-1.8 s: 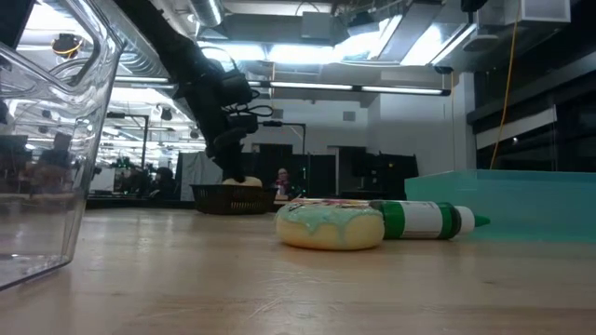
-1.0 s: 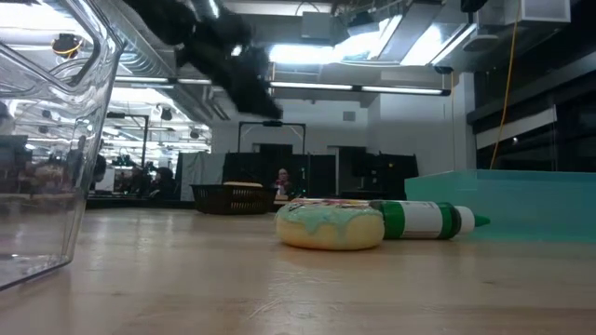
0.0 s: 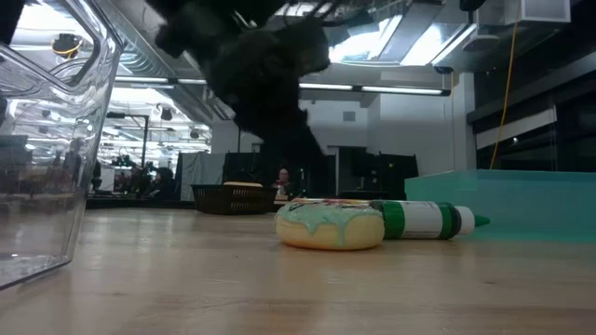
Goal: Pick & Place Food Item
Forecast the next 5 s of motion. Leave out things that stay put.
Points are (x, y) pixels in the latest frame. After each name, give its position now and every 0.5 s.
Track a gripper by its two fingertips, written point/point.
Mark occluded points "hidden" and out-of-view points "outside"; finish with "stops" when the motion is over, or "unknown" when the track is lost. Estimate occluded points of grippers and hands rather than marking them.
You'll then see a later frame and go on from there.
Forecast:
mint-frosted donut: (330, 227) (332, 222) (334, 216) (328, 205) (286, 171) (245, 137) (241, 155) (243, 159) (245, 163) (247, 166) (247, 174)
robot's left gripper: (329, 177)/(327, 171) (330, 189)/(331, 183) (325, 232)/(326, 232) (339, 159)/(339, 158) (268, 67)/(268, 67) (233, 116)/(233, 116) (236, 165)/(237, 164) (236, 165)/(236, 165) (240, 164)/(240, 163) stops

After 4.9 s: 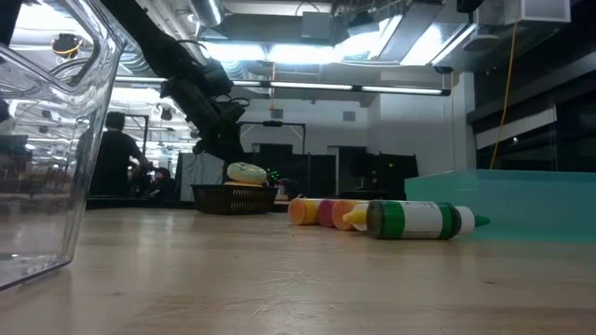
robot's left gripper: (237, 166)/(243, 161) (231, 168)/(238, 166) (274, 81)/(276, 75) (292, 29)/(294, 21) (286, 137)/(300, 133) (282, 170)/(296, 168) (285, 203)/(299, 202) (288, 206)/(302, 206) (289, 208)/(303, 207) (298, 222)/(313, 221) (301, 221)/(305, 221)

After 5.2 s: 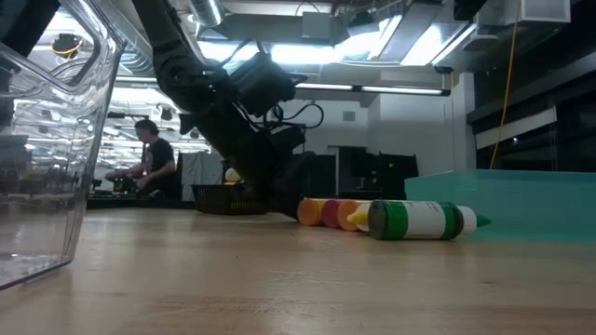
green paint bottle: hidden (342, 169) (251, 118) (157, 46) (128, 34) hidden hidden hidden hidden hidden hidden
robot's left gripper: (305, 220)/(308, 220) (311, 177)/(313, 177) (213, 112)/(213, 111) (117, 23)/(114, 20) outside outside outside stops

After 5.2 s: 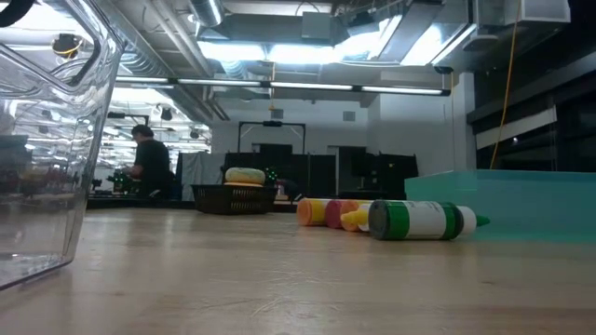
clear plastic bin: (42, 140) (43, 140) (43, 140) (38, 140) (30, 140) (28, 141) (51, 140) (97, 145) (103, 146) stops
robot's left gripper: outside outside outside (25, 72)/outside outside outside (7, 170)/outside (130, 177)/(117, 186) (154, 106)/(145, 114) (130, 40)/(117, 8) (96, 158)/(69, 155)

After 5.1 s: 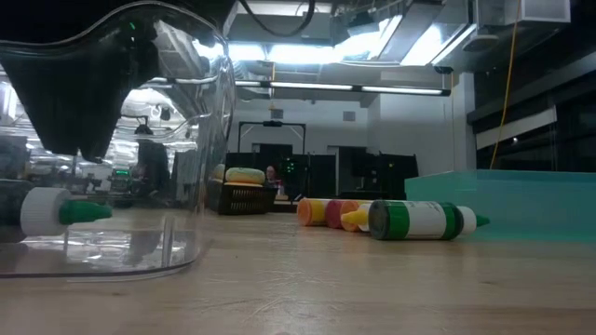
green paint bottle: (21, 211) (20, 212) (19, 213) (26, 202) (63, 144) (101, 86) (98, 81) (91, 83) (72, 133) (16, 196) (4, 208)
robot's left gripper: (96, 159)/(68, 156) (86, 181)/(58, 183) (66, 232)/(28, 241) (60, 240)/(43, 247) (198, 73)/(201, 70) (142, 13)/(145, 1) (132, 29)/(134, 16) (130, 36)/(132, 21) (129, 40)/(130, 24) (129, 42)/(130, 22) (43, 53)/(13, 19)

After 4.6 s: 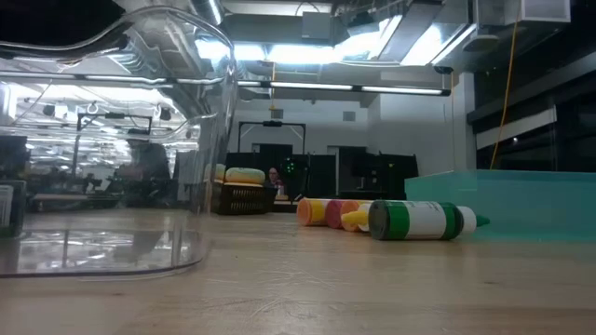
green paint bottle: (4, 208) (4, 208) (3, 208) (2, 208) hidden hidden hidden hidden hidden hidden (37, 84)
clear plastic bin: (106, 146) (106, 146) (105, 146) (99, 144) (86, 141) (78, 141) (71, 141) stops
robot's left gripper: (126, 37)/(126, 19) outside outside outside outside outside outside outside outside (113, 66)/(110, 62) outside

